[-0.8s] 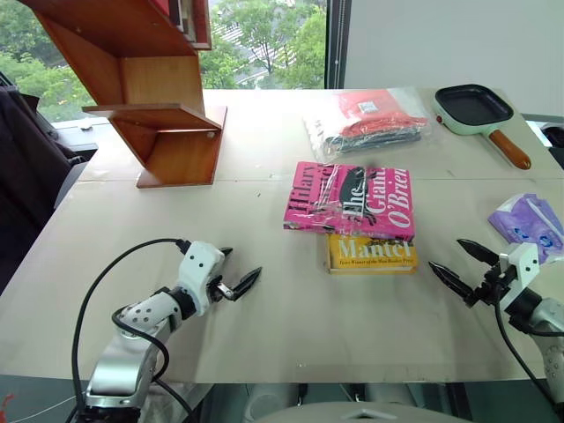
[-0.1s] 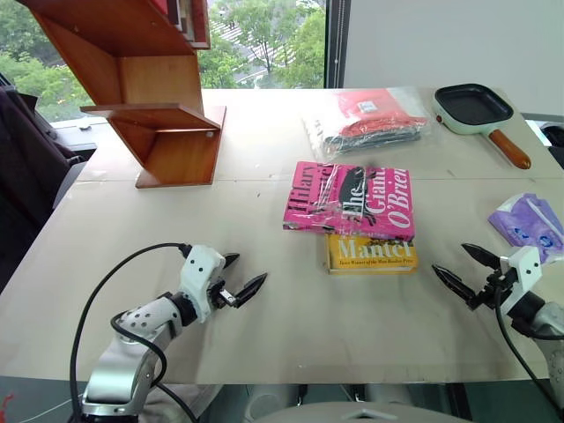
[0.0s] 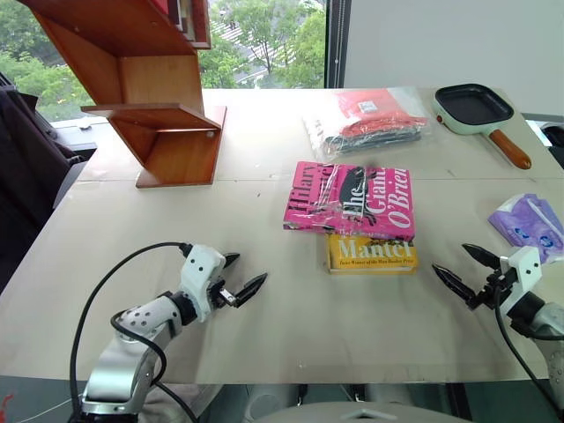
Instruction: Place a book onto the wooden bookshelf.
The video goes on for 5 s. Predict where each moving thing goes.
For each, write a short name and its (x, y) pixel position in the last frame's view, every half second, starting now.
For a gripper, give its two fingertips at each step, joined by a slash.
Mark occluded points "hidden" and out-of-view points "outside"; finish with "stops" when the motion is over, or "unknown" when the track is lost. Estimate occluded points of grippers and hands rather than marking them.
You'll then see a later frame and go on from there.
pink book: (349, 199) (349, 199) (343, 197) (337, 196) (324, 200) (320, 206) (328, 208) (335, 208) (318, 172) (291, 112) (263, 52)
left gripper: (241, 255)/(268, 273) (262, 261)/(285, 278) (250, 218)/(272, 250) (242, 189)/(263, 231) (248, 195)/(269, 237) (254, 219)/(276, 250) (271, 238)/(284, 239) (297, 230)/(303, 211) (292, 186)/(294, 165) (265, 128)/(264, 107) (239, 71)/(233, 49)
right gripper: (432, 264)/(461, 244) (435, 248)/(466, 226) (434, 193)/(462, 176) (405, 143)/(409, 139) (381, 170)/(383, 164) (408, 183)/(410, 177) (430, 236)/(440, 208) (442, 277)/(464, 234) (448, 263)/(473, 220) (452, 231)/(475, 187) (456, 199)/(477, 155)

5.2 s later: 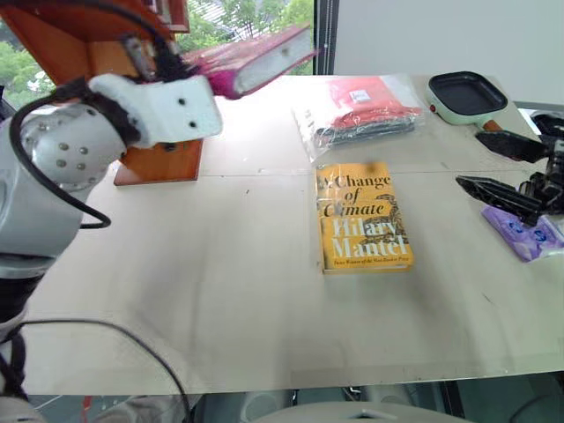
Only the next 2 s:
pink book: (226, 64) (174, 70) (127, 78) (120, 84) (132, 96)
left gripper: (208, 78)/(202, 57) (164, 80)/(160, 61) (124, 85)/(123, 66) (110, 99)/(101, 67) (188, 169)/(65, 78)
right gripper: (456, 179)/(474, 135) (441, 162)/(453, 120) (429, 151)/(437, 110) (432, 158)/(442, 119) (423, 199)/(437, 167)

